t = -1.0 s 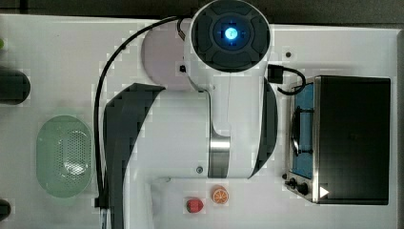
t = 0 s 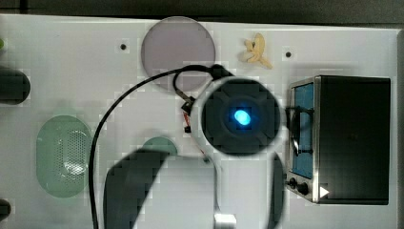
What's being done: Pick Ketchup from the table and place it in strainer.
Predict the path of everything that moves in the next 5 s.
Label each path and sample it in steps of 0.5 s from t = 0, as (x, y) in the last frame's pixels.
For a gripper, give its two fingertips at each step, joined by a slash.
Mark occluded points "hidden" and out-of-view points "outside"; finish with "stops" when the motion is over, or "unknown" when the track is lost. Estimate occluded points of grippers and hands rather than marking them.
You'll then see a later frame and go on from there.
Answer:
red ketchup bottle: (196, 129) hidden hidden (196, 129) (196, 129) (200, 127) (205, 124) (207, 121) (194, 118) (130, 132) (75, 136)
gripper: (232, 141)/(198, 115) (222, 135)/(188, 130) (219, 122)/(188, 125) (219, 124)/(191, 129) (214, 125)/(188, 131) (210, 132)/(193, 135) (214, 124)/(196, 128) (227, 124)/(204, 127) (205, 121)/(179, 124) (139, 133)/(115, 134) (79, 141)/(56, 143)

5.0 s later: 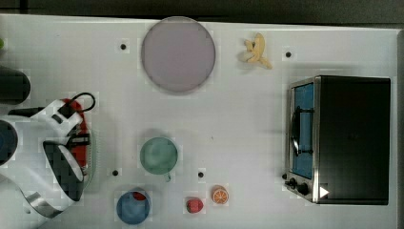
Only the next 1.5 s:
red ketchup bottle: (76, 135) (70, 140) (67, 145) (68, 149)
gripper: (82, 140)/(58, 142) (71, 144)/(47, 143) (77, 150)/(48, 147) (77, 145)/(45, 139)

